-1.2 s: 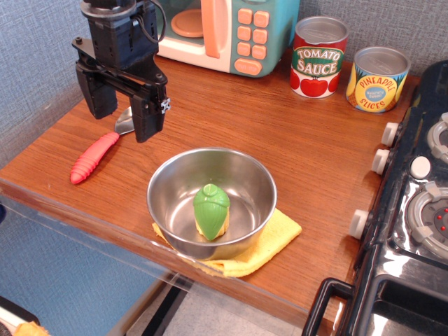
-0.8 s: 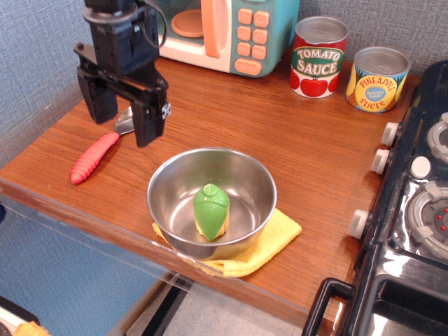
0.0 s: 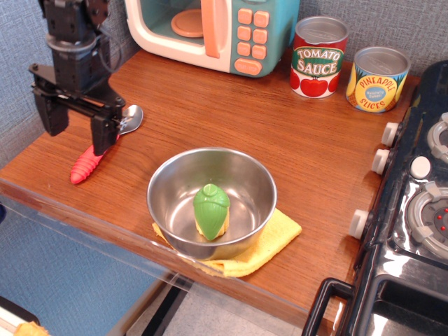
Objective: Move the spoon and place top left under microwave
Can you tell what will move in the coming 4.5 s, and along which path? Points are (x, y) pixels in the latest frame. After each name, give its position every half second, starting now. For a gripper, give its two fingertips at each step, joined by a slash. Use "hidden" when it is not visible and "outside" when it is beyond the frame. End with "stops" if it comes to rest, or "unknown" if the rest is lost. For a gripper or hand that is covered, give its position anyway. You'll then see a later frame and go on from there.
red-handled spoon: (104, 145) (105, 145) (104, 144) (103, 144) (104, 144) (117, 113) (126, 90) (122, 96) stops
black robot gripper: (57, 133)/(102, 153) (53, 142)/(97, 156) (66, 150)/(106, 162) (81, 153)/(114, 165) (84, 154)/(108, 163) (97, 122)/(116, 131) (106, 98)/(125, 106) (103, 103)/(121, 111) (98, 100)/(120, 110) (90, 99)/(122, 115)

